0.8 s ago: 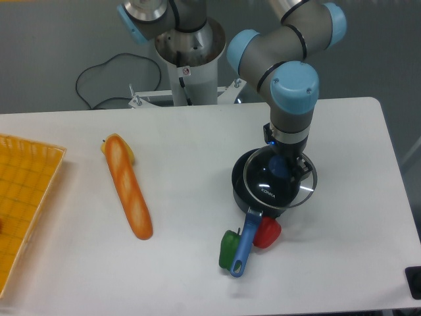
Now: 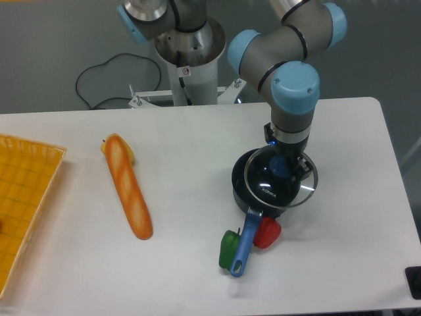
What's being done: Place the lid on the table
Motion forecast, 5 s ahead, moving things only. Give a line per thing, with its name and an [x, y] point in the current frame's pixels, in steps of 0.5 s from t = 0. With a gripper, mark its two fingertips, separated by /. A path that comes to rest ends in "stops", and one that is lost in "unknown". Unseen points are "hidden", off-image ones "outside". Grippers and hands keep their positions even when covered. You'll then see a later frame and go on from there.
glass lid with blue knob: [281, 176] [289, 172] [303, 165] [317, 159] [326, 160] [334, 163] [334, 169] [333, 170] stops
gripper: [292, 178]/[277, 158] [301, 174]/[287, 154] [314, 167]/[301, 147] [329, 161]/[317, 140] [344, 160]/[333, 140] [344, 168]/[335, 148] [345, 174]/[335, 154] [343, 175]/[334, 155] stops

